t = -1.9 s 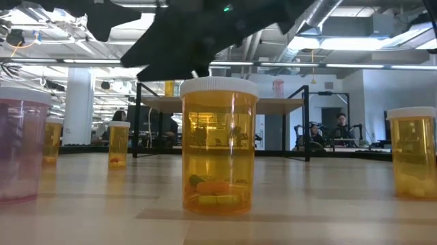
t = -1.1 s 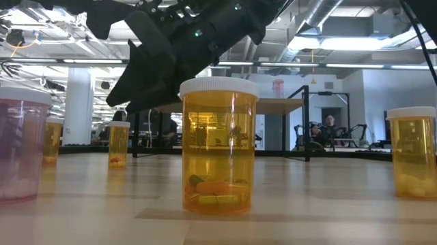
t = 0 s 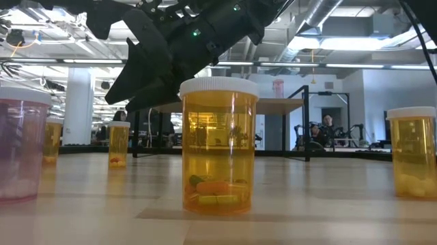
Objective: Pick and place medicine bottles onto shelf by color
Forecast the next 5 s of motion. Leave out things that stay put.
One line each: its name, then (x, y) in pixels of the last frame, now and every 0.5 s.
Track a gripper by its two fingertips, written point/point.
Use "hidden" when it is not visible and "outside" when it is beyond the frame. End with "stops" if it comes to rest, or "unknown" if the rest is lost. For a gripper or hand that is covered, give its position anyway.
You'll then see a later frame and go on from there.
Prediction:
robot's left gripper: (140, 11)/outside (140, 10)/outside (140, 10)/outside (140, 10)/outside (140, 10)/outside (140, 10)/outside (140, 10)/outside (140, 8)/outside (140, 7)/outside (139, 4)/outside outside
robot's right gripper: (110, 99)/(130, 109) (110, 99)/(130, 109) (111, 101)/(132, 111) (115, 104)/(135, 112) (114, 116)/(133, 122) (114, 115)/(132, 122) (114, 115)/(132, 123) (112, 114)/(131, 122) (113, 115)/(132, 123) (109, 112)/(128, 121) (116, 118)/(134, 125)

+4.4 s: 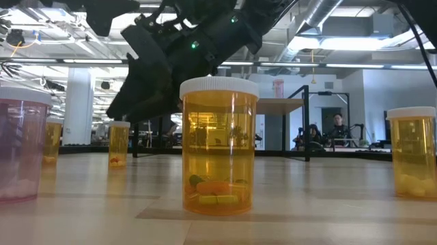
slim amber pill bottle: (118, 144) (120, 144) (121, 145) (121, 145) (120, 145) (121, 142) (126, 136) (129, 144) (130, 145) (130, 145) (148, 116)
robot's right gripper: (111, 113)/(129, 121) (116, 117)/(134, 124) (114, 117)/(132, 124) (121, 123)/(134, 128) (124, 124)/(132, 127) (124, 124)/(132, 127) (129, 115)/(136, 118) (133, 118)/(140, 121) (124, 111)/(141, 119) (118, 122)/(136, 128) (123, 123)/(132, 127)

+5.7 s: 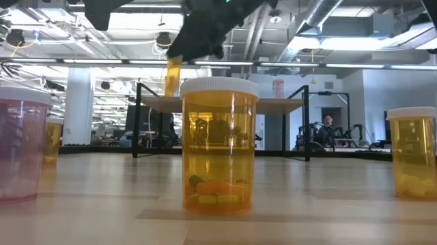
slim amber pill bottle: (173, 75) (204, 71) hidden hidden hidden hidden hidden hidden hidden hidden hidden
robot's left gripper: outside outside outside outside outside outside outside (130, 30)/(123, 10) (111, 63)/(106, 46) (74, 104)/(68, 93) (54, 125)/(45, 117)
robot's right gripper: (168, 58)/(173, 63) (201, 57)/(206, 61) (197, 78)/(202, 81) (201, 83)/(206, 86) (200, 84)/(208, 88) (202, 83)/(211, 88) (207, 68)/(216, 73) (217, 41)/(222, 49) (238, 25)/(237, 40) (236, 6)/(234, 25) (231, 11)/(231, 28)

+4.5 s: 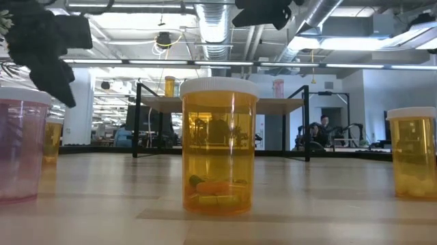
amber pill bottle: (48, 142) (47, 145) (61, 149) (101, 150) (131, 151) (134, 151) (130, 148) (142, 125) (158, 65) (174, 5) (173, 4)
robot's left gripper: (74, 104)/(68, 93) (54, 125)/(45, 117) (40, 141)/(28, 140) (53, 139)/(44, 136) (117, 111)/(117, 104) (129, 135)/(141, 126) (123, 161)/(138, 157) (146, 127)/(150, 122) (180, 26)/(176, 8) (185, 11)/outside (184, 8)/outside
robot's right gripper: (236, 6)/(234, 25) (231, 11)/(231, 28) (230, 10)/(231, 28) (229, 9)/(229, 26) (221, 13)/(224, 29) (220, 20)/(225, 36) (223, 24)/(227, 40) (229, 18)/(232, 33) outside outside outside/(181, 5)

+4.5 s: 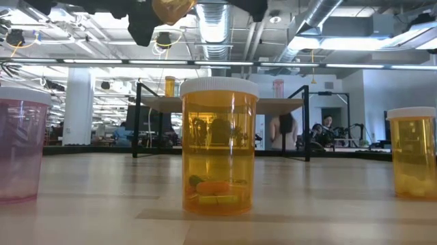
amber pill bottle: (174, 5) (173, 4) (172, 3) (175, 7) (195, 28) (215, 48) (229, 63) (235, 68) (238, 71) hidden hidden
robot's left gripper: (185, 11)/outside (184, 8)/outside (184, 9)/outside (184, 9)/outside (180, 27)/(176, 1) (157, 29)/(157, 8) (156, 31)/(157, 12) (152, 15)/outside (152, 9)/outside (152, 6)/outside (152, 6)/outside
robot's right gripper: outside outside/(181, 5) outside/(181, 2) outside outside/(185, 14) (200, 20)/(205, 34) (231, 59)/(239, 66) (233, 60)/(240, 67) (232, 66)/(240, 72) (223, 79)/(231, 85) (224, 84)/(234, 90)

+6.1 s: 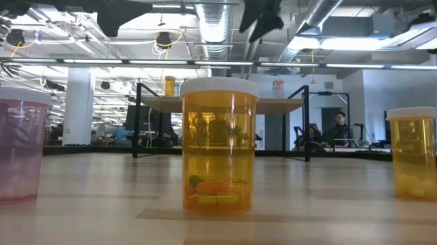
amber pill bottle: (414, 152) (414, 152) (414, 152) (414, 152) (414, 152) (414, 152) (414, 152) (415, 152) (397, 142) (302, 91) (245, 60)
robot's right gripper: (239, 34)/(249, 44) (268, 15)/(268, 34) (360, 32)/(330, 61) (404, 77)/(362, 102) outside/(384, 105) outside/(379, 132) (434, 118)/(377, 132) (422, 122)/(387, 130) (404, 116)/(382, 123) (292, 54)/(286, 62) (242, 55)/(243, 59)

